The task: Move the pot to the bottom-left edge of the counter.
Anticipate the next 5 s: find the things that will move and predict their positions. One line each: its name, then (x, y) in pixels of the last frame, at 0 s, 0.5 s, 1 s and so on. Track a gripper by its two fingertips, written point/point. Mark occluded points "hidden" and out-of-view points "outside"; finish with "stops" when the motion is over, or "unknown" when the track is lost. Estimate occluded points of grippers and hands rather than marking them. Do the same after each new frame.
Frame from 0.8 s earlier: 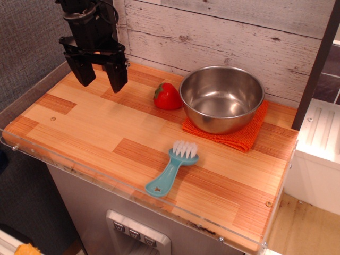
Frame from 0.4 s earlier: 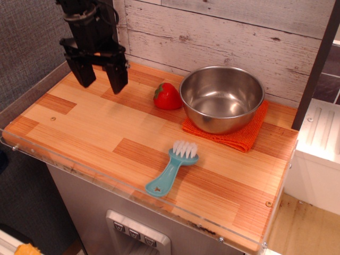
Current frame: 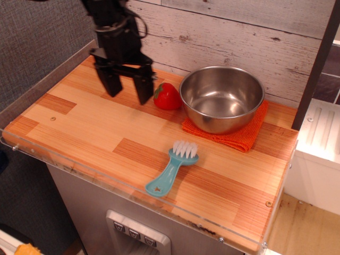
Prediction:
stainless steel pot: (222, 99) (222, 99) (222, 99) (222, 99) (225, 101) (229, 100) (176, 55) (110, 61) (95, 94) (93, 108) (93, 111)
black robot gripper: (114, 96)/(143, 104) (166, 85)/(197, 96) (182, 76)/(215, 86) (181, 76)/(214, 86) (184, 93)/(199, 98) (188, 99)/(194, 101) (139, 62)/(145, 64) (75, 69)/(82, 70) (60, 98)/(67, 100) (53, 101)/(68, 103) (42, 89)/(69, 89)

